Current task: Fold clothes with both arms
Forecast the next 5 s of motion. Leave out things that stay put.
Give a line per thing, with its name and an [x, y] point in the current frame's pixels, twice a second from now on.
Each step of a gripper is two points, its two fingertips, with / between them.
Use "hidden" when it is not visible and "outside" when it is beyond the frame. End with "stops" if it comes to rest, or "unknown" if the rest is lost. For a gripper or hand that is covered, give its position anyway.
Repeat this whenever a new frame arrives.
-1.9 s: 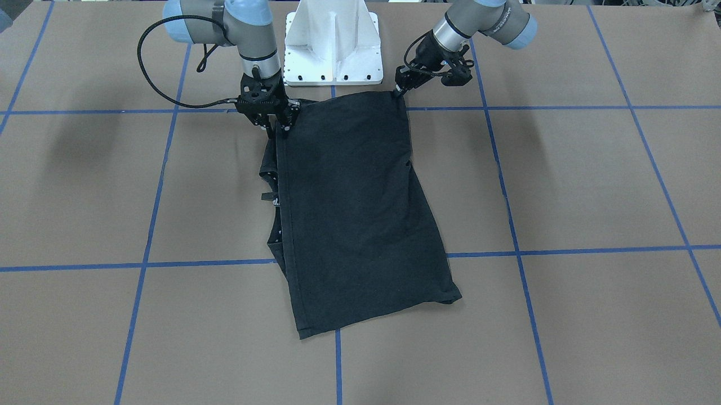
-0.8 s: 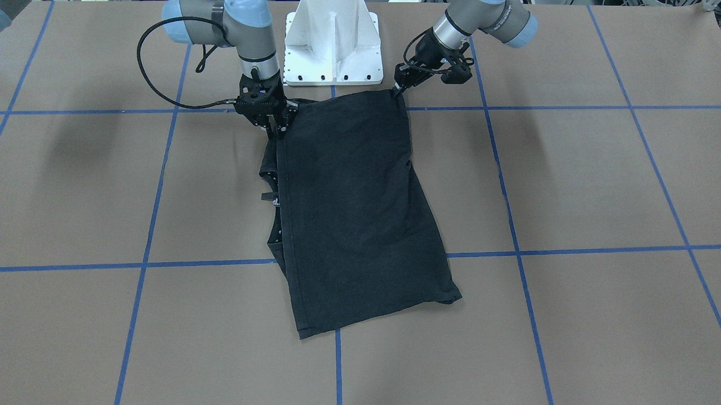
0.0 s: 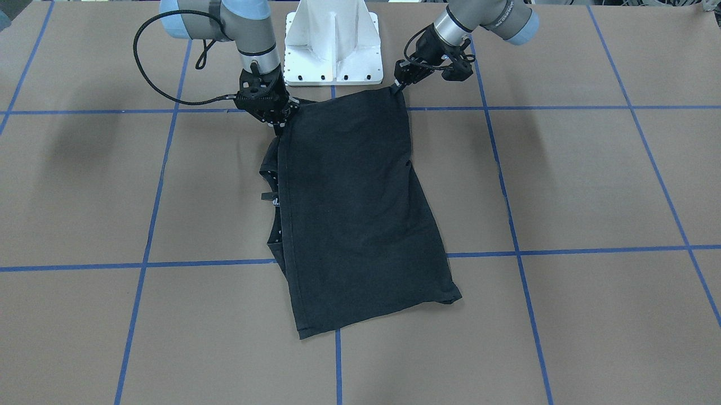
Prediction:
dark shirt: [351, 215] [350, 198] [349, 183] [348, 177] [349, 188] [349, 199] [350, 210] [353, 219] [355, 227] [357, 235] [357, 243]
robot's left gripper: [394, 94]/[393, 94] [391, 85]/[391, 85] [401, 58]/[400, 58] [400, 61]/[400, 61] [392, 86]/[391, 86] [397, 120]/[396, 120] [412, 162]/[411, 162] [431, 210]/[430, 211] [436, 250]/[434, 250] [433, 279]/[432, 279] [448, 304]/[439, 306]
robot's right gripper: [279, 135]/[279, 135] [280, 128]/[280, 128] [279, 95]/[278, 95] [285, 83]/[284, 83] [287, 105]/[286, 105] [281, 137]/[280, 137] [282, 168]/[282, 168] [282, 196]/[282, 196] [286, 222]/[286, 222] [284, 227]/[284, 227] [286, 239]/[279, 239]

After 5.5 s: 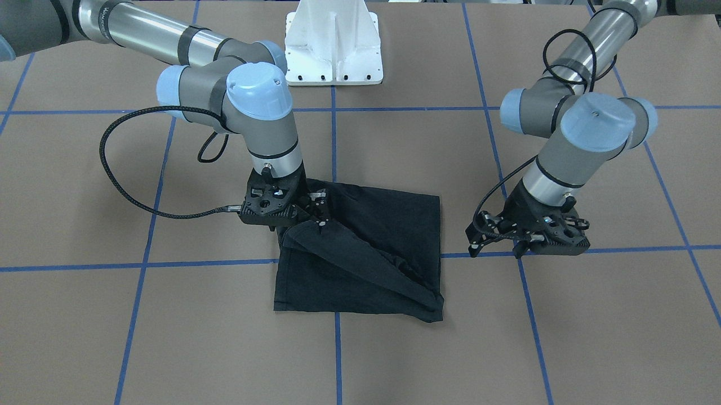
robot's left gripper: [511, 258]/[471, 256] [528, 241]/[488, 237] [528, 239]/[487, 234] [527, 238]/[486, 233] [527, 237]/[485, 232] [530, 231]/[489, 225] [532, 228]/[491, 222] [547, 210]/[502, 204] [664, 207]/[609, 196] outside outside
robot's right gripper: [313, 233]/[277, 230] [355, 207]/[312, 208] [367, 222]/[328, 228] [357, 233]/[326, 240] [349, 245]/[321, 252] [326, 285]/[296, 293] [306, 314]/[273, 325] [295, 279]/[250, 294] [205, 235]/[152, 247] [85, 189]/[22, 203] outside

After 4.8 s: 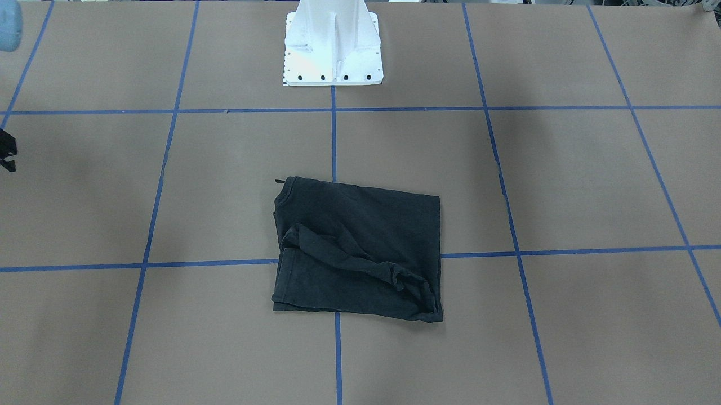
robot's right gripper: [16, 168]/outside outside outside outside outside outside outside stops

